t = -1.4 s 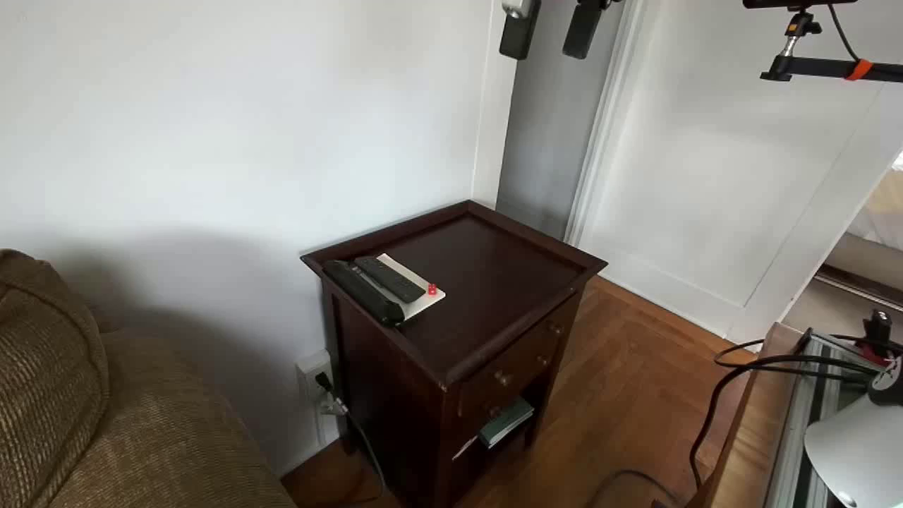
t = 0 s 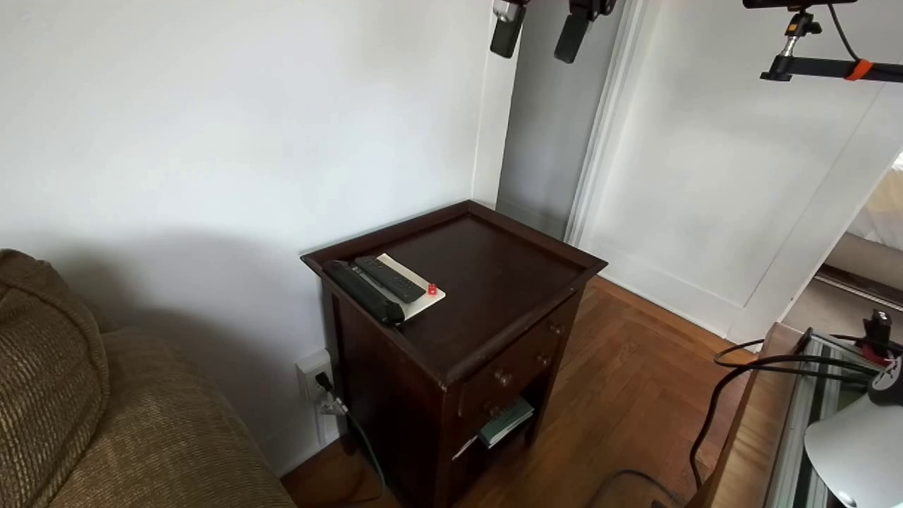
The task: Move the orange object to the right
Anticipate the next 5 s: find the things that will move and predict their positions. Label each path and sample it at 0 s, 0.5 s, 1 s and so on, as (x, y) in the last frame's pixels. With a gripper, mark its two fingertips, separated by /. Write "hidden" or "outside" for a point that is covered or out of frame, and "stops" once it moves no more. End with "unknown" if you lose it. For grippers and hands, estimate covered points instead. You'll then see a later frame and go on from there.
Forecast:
gripper: (560, 61)/(504, 58) (549, 126)/(492, 123) (536, 189)/(483, 185) (536, 201)/(483, 196) (540, 204)/(487, 199) (531, 232)/(481, 227) (502, 257)/(456, 252) (481, 273)/(436, 269) (471, 280)/(427, 273) (465, 284)/(424, 277) (456, 285)/(424, 279)

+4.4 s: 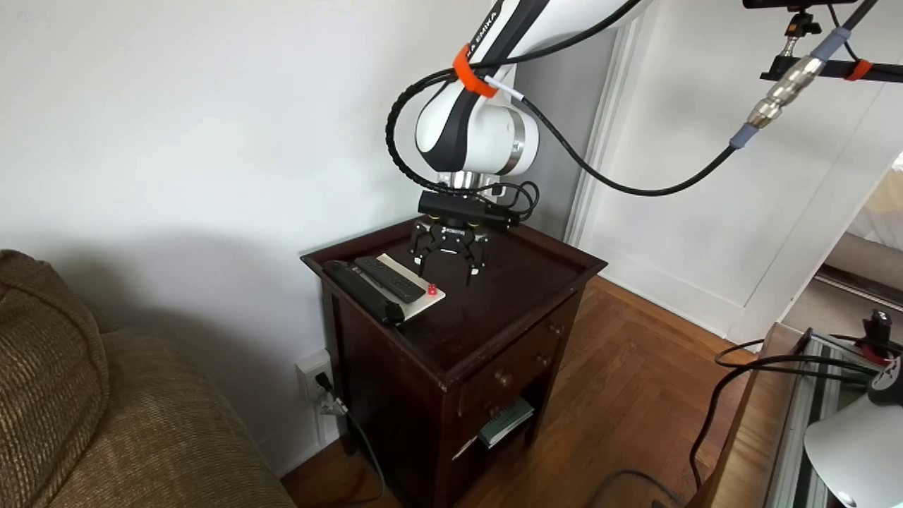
small orange die: (432, 291) (432, 291) (432, 291) (432, 291) (430, 290) (427, 286) (437, 262) (454, 242) (468, 236) (465, 246) (446, 270)
gripper: (467, 283)/(424, 276) (455, 285)/(426, 280) (453, 287)/(422, 281) (447, 290)/(423, 285) (437, 289)/(428, 287) (435, 288)/(427, 286) (441, 263)/(433, 262) (460, 235)/(451, 236) (472, 231)/(464, 232) (492, 227)/(467, 230) (505, 214)/(462, 219)

